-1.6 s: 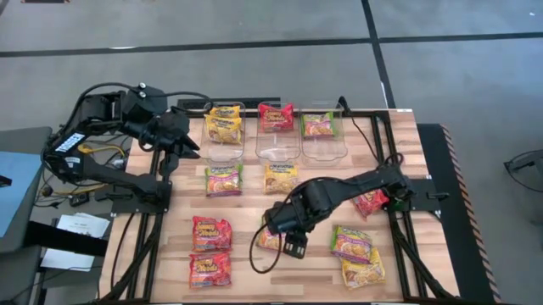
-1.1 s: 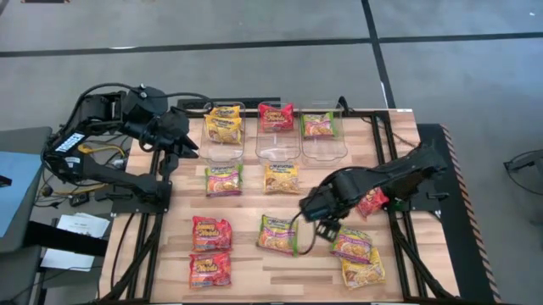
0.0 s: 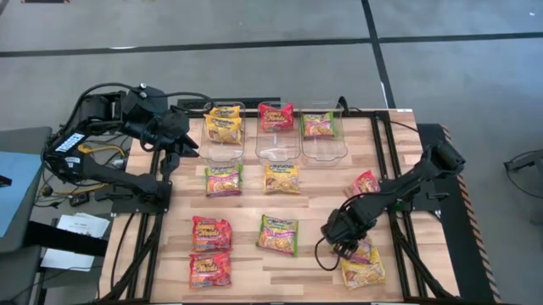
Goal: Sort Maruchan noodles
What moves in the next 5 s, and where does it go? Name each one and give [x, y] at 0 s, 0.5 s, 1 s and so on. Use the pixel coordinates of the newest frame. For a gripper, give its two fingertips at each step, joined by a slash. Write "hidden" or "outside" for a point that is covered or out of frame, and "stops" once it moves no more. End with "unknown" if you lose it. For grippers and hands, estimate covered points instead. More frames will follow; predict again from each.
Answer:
green and pink noodle packet: [351, 245] [354, 248] [357, 252] [351, 243] [331, 205] [320, 157] [322, 107] [320, 115] [319, 121] [320, 125] [319, 127]
robot's left gripper: [199, 148]/[199, 155] [199, 148]/[199, 155] [199, 147]/[199, 154] [198, 146]/[199, 153] [198, 146]/[199, 153] [198, 146]/[199, 153] [198, 143]/[199, 150] [198, 137]/[199, 144] stops
robot's right gripper: [351, 246]/[359, 234] [351, 254]/[359, 242] [354, 251]/[356, 247] [350, 240]/[351, 240] [332, 205]/[333, 205] [322, 151]/[322, 151] [327, 108]/[327, 108] [322, 117]/[322, 117] [320, 122]/[320, 122] [320, 126]/[320, 124] [317, 134]/[319, 131]

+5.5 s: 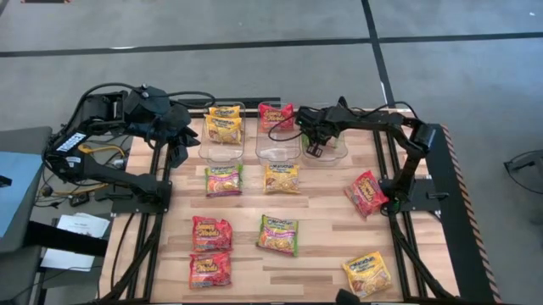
robot's right gripper: [318, 138]/[320, 135] [317, 135]/[319, 132] [316, 136]/[320, 127] [314, 149]/[318, 143] [317, 153]/[321, 147] [315, 151]/[320, 145] [313, 141]/[319, 135] [315, 144]/[320, 137] [316, 141]/[321, 134] [314, 131]/[320, 124] [317, 138]/[323, 130]

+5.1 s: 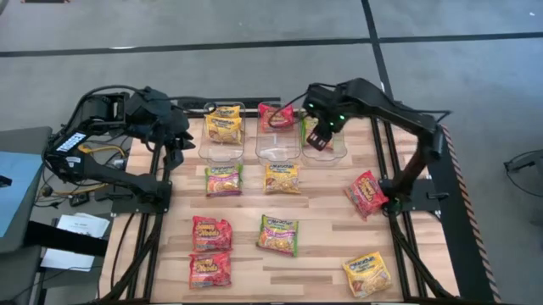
red noodle packet: [367, 194] [367, 194] [367, 194] [367, 194] [367, 194] [371, 196] [371, 195] [365, 196] [357, 197] [333, 163] [308, 122]
robot's right gripper: [319, 137]/[325, 129] [353, 152]/[362, 147] [361, 181]/[374, 175] [362, 194]/[373, 186] [361, 202]/[371, 192] [372, 210]/[381, 201] [374, 207]/[378, 203] [373, 205]/[373, 205] [365, 208]/[365, 208] [337, 179]/[337, 179] [316, 131]/[316, 130]

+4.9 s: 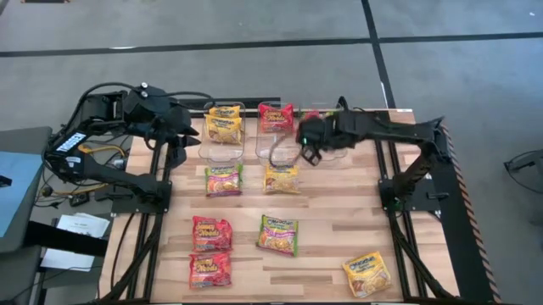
red noodle packet: [311, 128] [297, 97] [287, 100] [280, 112] [276, 123] [276, 127] [277, 129] stops
robot's left gripper: [199, 134]/[200, 141] [196, 125]/[199, 131] [193, 117]/[197, 123] stops
robot's right gripper: [321, 139]/[321, 139] [303, 102]/[303, 101] [291, 80]/[292, 80] [286, 101]/[286, 101] [288, 118]/[288, 118] [287, 123]/[287, 121] [286, 128]/[287, 120] [287, 133]/[290, 126] [283, 128]/[286, 121] [270, 144]/[272, 138] [272, 150]/[274, 144]

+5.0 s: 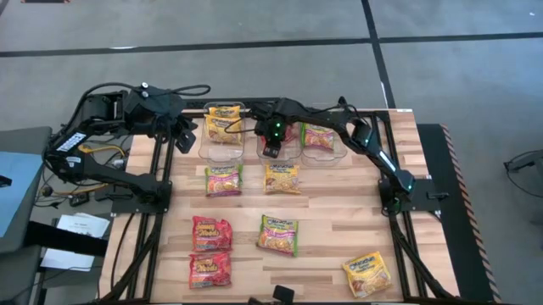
robot's left gripper: [193, 120]/[197, 125] [193, 120]/[197, 125] [193, 119]/[197, 125] [194, 125]/[198, 130] [187, 145]/[190, 151] [185, 166]/[186, 173] [179, 192]/[178, 199] [180, 202]/[179, 209] [179, 202]/[177, 213] [188, 198]/[189, 210] [212, 188]/[212, 200]
robot's right gripper: [272, 150]/[274, 144] [269, 141]/[272, 135] [269, 139]/[273, 132] [276, 139]/[279, 132] [278, 148]/[282, 141] [279, 169]/[283, 161] [280, 192]/[285, 183] [285, 217]/[290, 208] [287, 223]/[292, 214] [286, 218]/[290, 209] [285, 215]/[290, 206]

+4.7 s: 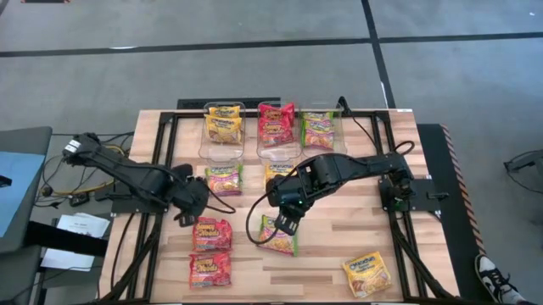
green and pink noodle packet: [223, 180] [223, 180] [223, 180] [223, 180] [223, 180] [223, 181] [223, 183] [223, 186] [233, 178] [245, 164] [251, 155]
robot's left gripper: [198, 192]/[199, 204] [215, 188]/[215, 200] [218, 180]/[219, 191] [222, 183]/[223, 194] [221, 181]/[221, 191] [221, 185]/[221, 190] [220, 190]/[220, 190] [220, 192]/[220, 192] [229, 183]/[229, 183] [240, 167]/[240, 167] [246, 160]/[246, 160]
robot's right gripper: [285, 217]/[290, 208] [284, 215]/[289, 206] [284, 213]/[288, 204] [283, 212]/[288, 203] [282, 213]/[286, 203] [281, 211]/[286, 202] [279, 212]/[284, 203] [279, 212]/[284, 203] [279, 197]/[283, 190] [285, 158]/[288, 151] [284, 132]/[287, 127]

